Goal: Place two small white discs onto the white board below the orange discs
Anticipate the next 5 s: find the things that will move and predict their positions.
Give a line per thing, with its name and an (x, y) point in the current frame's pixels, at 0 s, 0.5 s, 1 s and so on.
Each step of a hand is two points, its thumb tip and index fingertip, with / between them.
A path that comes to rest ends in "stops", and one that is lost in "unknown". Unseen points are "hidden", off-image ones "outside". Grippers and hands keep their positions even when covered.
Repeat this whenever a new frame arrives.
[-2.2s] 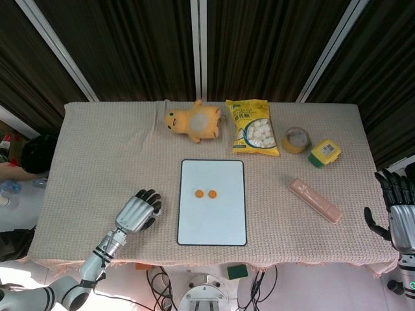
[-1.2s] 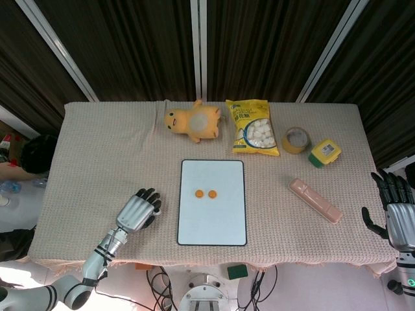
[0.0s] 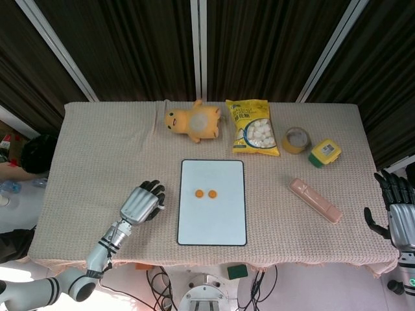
small white disc: (160, 207) (145, 216) (153, 218) (156, 215) (156, 215) (156, 215) (155, 215) (161, 214) (183, 210) (215, 208) (213, 206)
left robot hand: (159, 209)/(161, 203) (143, 218)/(148, 211) (154, 221)/(162, 210) (156, 218)/(173, 196) (153, 223)/(164, 205) (152, 222)/(161, 208) (152, 221)/(160, 209) (159, 219)/(165, 208) (181, 215)/(188, 204) (212, 213)/(220, 202) (210, 210)/(218, 200)
right robot hand: (367, 209)/(375, 174) (365, 208)/(373, 174) (367, 207)/(375, 173) (367, 207)/(376, 173) (366, 208)/(374, 174) (365, 208)/(373, 174) (365, 207)/(372, 174) (366, 207)/(372, 173) (369, 207)/(377, 173) (379, 207)/(389, 172) (379, 206)/(389, 172)

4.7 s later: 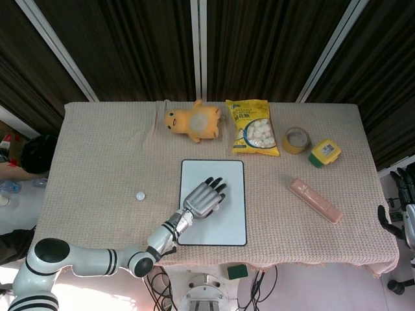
small white disc: (140, 196) (140, 196) (140, 196) (140, 196) (140, 196) (140, 196) (140, 196) (141, 196) (143, 196) (178, 204) (195, 208)
left robot hand: (212, 211)/(220, 201) (209, 210)/(217, 200) (207, 211)/(218, 198) (185, 200)/(197, 183) (152, 199)/(161, 181) (140, 200)/(146, 185) (139, 202)/(143, 189) (140, 201)/(143, 190) (143, 201)/(147, 190) (176, 209)/(182, 198) (193, 212)/(200, 202)
right robot hand: (381, 207)/(391, 172) (378, 206)/(388, 172) (378, 206)/(388, 172) (376, 206)/(386, 171) (372, 206)/(381, 172) stops

